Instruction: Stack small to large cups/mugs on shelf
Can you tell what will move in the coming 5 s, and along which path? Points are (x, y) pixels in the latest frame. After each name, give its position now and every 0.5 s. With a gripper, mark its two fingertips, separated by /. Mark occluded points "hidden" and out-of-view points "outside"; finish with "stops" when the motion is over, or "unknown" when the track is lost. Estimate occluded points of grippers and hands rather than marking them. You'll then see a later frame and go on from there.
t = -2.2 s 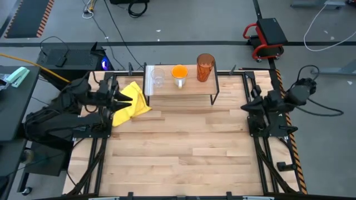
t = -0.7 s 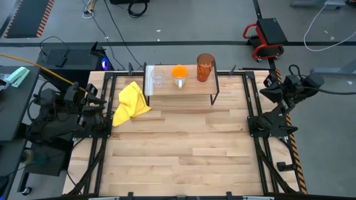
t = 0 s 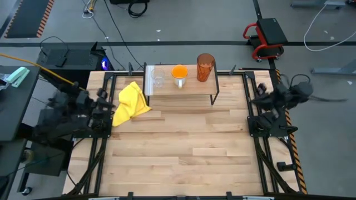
robot's left gripper: (114, 105)/(112, 110) (127, 111)/(125, 116) (131, 110)/(130, 115) (135, 109)/(134, 113) (135, 114)/(134, 119) (136, 114)/(134, 119) (137, 114)/(135, 119) (136, 104)/(137, 109) (135, 100)/(137, 104) stops
robot's right gripper: (252, 101)/(252, 100) (244, 118)/(244, 118) (237, 124)/(236, 123) (229, 122)/(229, 121) (231, 132)/(231, 131) (225, 115)/(225, 114) (224, 104)/(224, 103) stops

